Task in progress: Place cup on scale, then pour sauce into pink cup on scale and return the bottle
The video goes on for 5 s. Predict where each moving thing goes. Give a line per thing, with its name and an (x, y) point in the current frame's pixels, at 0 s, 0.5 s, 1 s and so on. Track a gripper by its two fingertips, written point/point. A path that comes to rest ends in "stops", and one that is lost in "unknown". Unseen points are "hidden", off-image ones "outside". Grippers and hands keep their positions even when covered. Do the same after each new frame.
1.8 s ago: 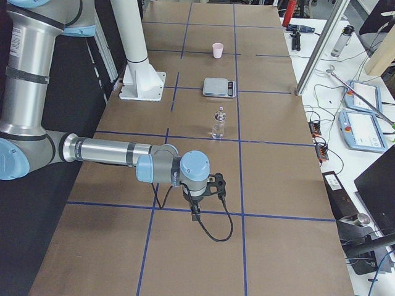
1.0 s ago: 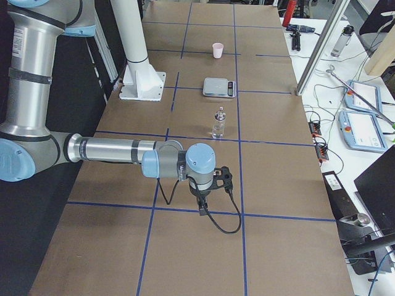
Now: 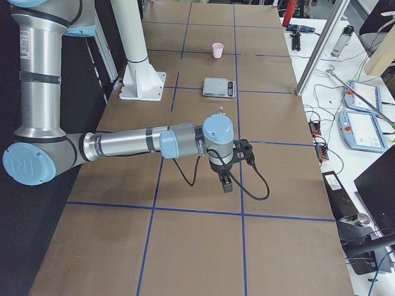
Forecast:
pink cup: (218, 51) (218, 51) (218, 51) (218, 51) (218, 51) (218, 50) (217, 50) (217, 49) (218, 54) (220, 62) (221, 68)
robot's left gripper: outside outside/(229, 1) (230, 19)/(228, 23) (225, 36)/(224, 40) (221, 42)/(220, 46) (219, 45)/(218, 48) (218, 46)/(218, 46) (217, 45)/(217, 45) (220, 46)/(219, 47) (220, 57)/(220, 58) (223, 67)/(223, 67)

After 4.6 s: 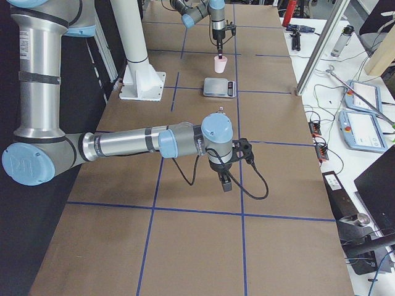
pink cup: (220, 64) (222, 69) (223, 74) (224, 78) stops
robot's left gripper: (221, 61)/(221, 61) (224, 69)/(224, 69) (225, 72)/(225, 73) (224, 73)/(224, 73) (223, 71)/(224, 74) (221, 59)/(220, 66) (227, 35)/(223, 42) (235, 12)/(230, 20) (236, 2)/(232, 9) stops
robot's right gripper: (219, 167)/(226, 188) (220, 167)/(226, 187) (220, 167)/(227, 187) (220, 166)/(227, 187) (220, 166)/(227, 187) (222, 158)/(228, 178) (224, 132)/(227, 152) (220, 116)/(222, 135) (213, 104)/(216, 122) (212, 100)/(214, 115) (208, 104)/(210, 118)

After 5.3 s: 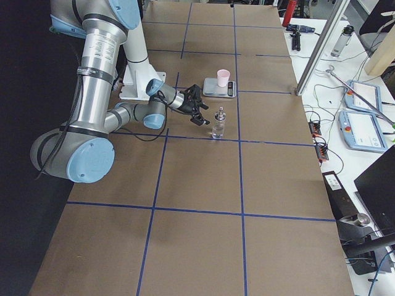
clear glass sauce bottle: (218, 125) (218, 125) (218, 125) (219, 125) (219, 125) (220, 125) (220, 125) (221, 124) (221, 122) (223, 117) (225, 113)
robot's right gripper: (208, 111)/(210, 125) (210, 115)/(211, 128) (213, 119)/(214, 131) (214, 123)/(215, 135) (216, 126)/(217, 138) (219, 124)/(219, 136) (222, 126)/(223, 138) (225, 124)/(226, 133) (226, 123)/(227, 131) (228, 116)/(229, 123) (229, 114)/(231, 119)

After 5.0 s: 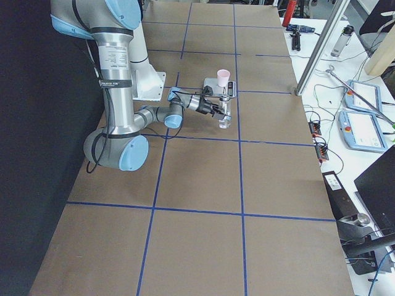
clear glass sauce bottle: (225, 112) (226, 100) (225, 93) (223, 87) (221, 81) (221, 79) (223, 80) (224, 81) (226, 82) stops
robot's left gripper: outside/(233, 0) outside outside outside outside outside stops
robot's right gripper: (230, 114)/(231, 118) (230, 103)/(233, 104) (231, 97)/(234, 96) (229, 93)/(232, 89) (224, 88)/(227, 83) (225, 90)/(227, 84) (226, 90)/(229, 83) (231, 90)/(233, 83) (232, 93)/(235, 86) (232, 92)/(235, 84) (232, 88)/(235, 80)

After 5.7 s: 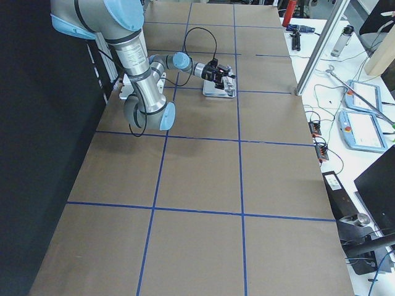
clear glass sauce bottle: (229, 81) (230, 82) (232, 82) (232, 82) (231, 82) (231, 81) (230, 80) (226, 75) (221, 69) (216, 66) (213, 74)
robot's right gripper: (234, 88)/(236, 79) (236, 87)/(238, 77) (237, 87)/(239, 78) (237, 88)/(239, 79) (237, 88)/(239, 78) (237, 87)/(239, 78) (237, 87)/(238, 78) (233, 82)/(234, 74) (225, 76)/(227, 71) (220, 71)/(222, 71) (217, 71)/(220, 74)

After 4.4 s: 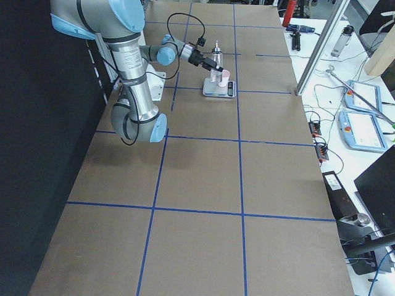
clear glass sauce bottle: (217, 64) (214, 71) (212, 79) (210, 90) (211, 110) (212, 114) (213, 118) (214, 122) stops
robot's right gripper: (221, 73)/(223, 71) (218, 70)/(220, 73) (216, 75)/(218, 81) (214, 93)/(217, 101) (215, 112)/(218, 120) (217, 120)/(219, 128) (218, 121)/(220, 129) (218, 123)/(220, 131) stops

